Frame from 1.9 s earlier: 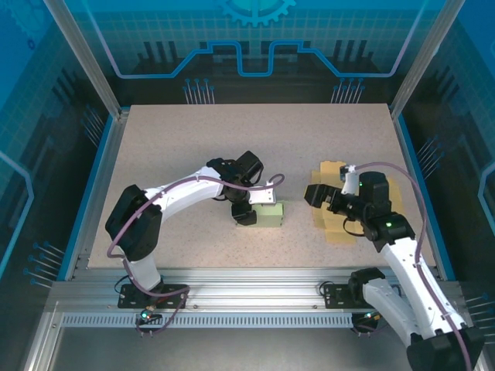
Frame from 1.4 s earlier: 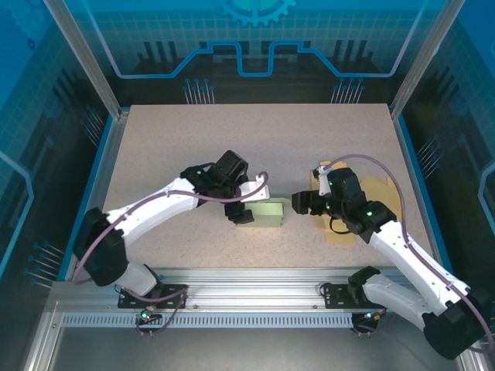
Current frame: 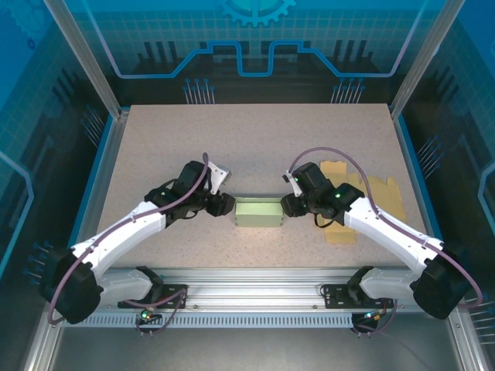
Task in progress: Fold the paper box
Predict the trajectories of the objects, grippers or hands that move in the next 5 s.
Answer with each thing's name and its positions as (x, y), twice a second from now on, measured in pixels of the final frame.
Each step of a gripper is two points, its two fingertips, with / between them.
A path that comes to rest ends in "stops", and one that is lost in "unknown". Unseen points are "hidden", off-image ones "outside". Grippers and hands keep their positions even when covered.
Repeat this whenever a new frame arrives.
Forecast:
green paper box: (259, 213) (259, 212) (258, 211) (258, 212) (258, 214) (258, 215) (257, 207) (257, 208) (254, 207) (251, 203) (249, 199)
robot's left gripper: (219, 194)/(232, 201) (223, 196)/(233, 202) (229, 199)/(232, 201) (234, 198)/(237, 200) (235, 199)/(236, 199) (235, 198)/(236, 198) (235, 191)/(235, 191) (235, 191)/(235, 191) (230, 191)/(244, 193) (221, 204)/(240, 207) (229, 203)/(243, 205)
robot's right gripper: (286, 203)/(298, 198) (286, 205)/(297, 200) (286, 203)/(292, 201) (283, 203)/(287, 201) (283, 203)/(285, 202) (282, 203)/(284, 203) (282, 195)/(283, 194) (281, 196)/(283, 195) (280, 196)/(281, 196) (279, 196)/(281, 196) (276, 195)/(277, 195)

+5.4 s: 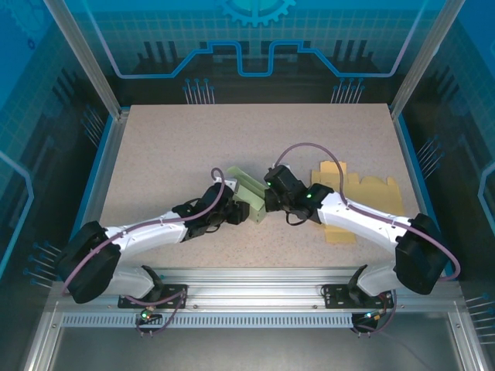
green paper box: (247, 196) (247, 193) (248, 190) (248, 188) (247, 187) (247, 187) (247, 187) (245, 188) (242, 190) stops
robot's left gripper: (233, 205)/(246, 207) (239, 200)/(247, 201) (249, 198)/(256, 199) (245, 192)/(255, 194) (216, 153)/(228, 161) (227, 158)/(235, 168) (230, 160)/(235, 166) (233, 165)/(233, 166) (227, 162)/(232, 164) (217, 162)/(228, 165) (212, 190)/(217, 191)
robot's right gripper: (271, 195)/(273, 195) (268, 193)/(271, 193) (264, 192)/(270, 191) (265, 187)/(282, 184) (267, 193)/(285, 189) (267, 191)/(281, 188) (267, 189)/(277, 188) (270, 191)/(273, 190) (269, 187)/(271, 186) (268, 182)/(270, 182) (259, 173)/(269, 170)

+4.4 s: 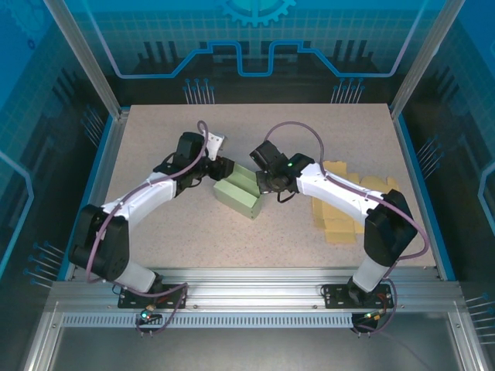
robot's left gripper: (222, 159)/(232, 164) (210, 180)/(217, 182) (222, 209)/(226, 210) (235, 212)/(238, 213) (247, 203)/(250, 203) (248, 198)/(253, 199) (232, 178)/(239, 181) (207, 173)/(216, 177) (212, 177)/(218, 179) (214, 178)/(220, 181) (214, 176)/(222, 179)
robot's right gripper: (268, 182)/(270, 182) (261, 178)/(270, 176) (257, 149)/(264, 148) (248, 170)/(252, 169) (242, 181)/(247, 179) (247, 166)/(255, 163) (271, 158)/(282, 155) (281, 189)/(298, 187) (271, 191)/(291, 187) (267, 189)/(280, 186) (268, 187)/(278, 185)

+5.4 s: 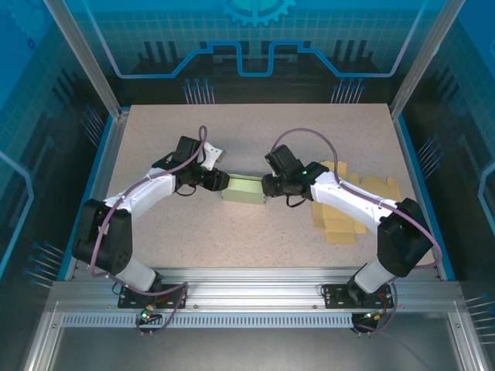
robot's right gripper: (267, 186)/(276, 184) (267, 186)/(272, 185) (268, 179)/(279, 177) (266, 176)/(276, 174) (266, 178)/(268, 178) (266, 177)/(267, 177) (264, 178)/(266, 178) (265, 178)/(265, 178) stops

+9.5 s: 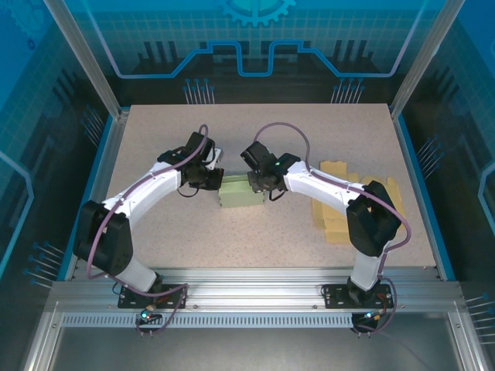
green paper box: (241, 191) (242, 191) (242, 191) (244, 193) (244, 196) stops
robot's left gripper: (218, 184)/(219, 184) (219, 183)/(220, 183) (219, 183)/(220, 183) (221, 183)/(221, 183) (220, 185)/(221, 185) (218, 187)/(219, 187) (218, 187)/(219, 187) (214, 189)/(220, 190) (212, 199)/(226, 200) (218, 207)/(238, 209) (212, 201)/(229, 197)
robot's right gripper: (258, 182)/(264, 181) (259, 182)/(264, 181) (259, 182)/(264, 181) (255, 184)/(266, 181) (249, 182)/(266, 177) (259, 174)/(275, 172) (257, 186)/(272, 185) stops

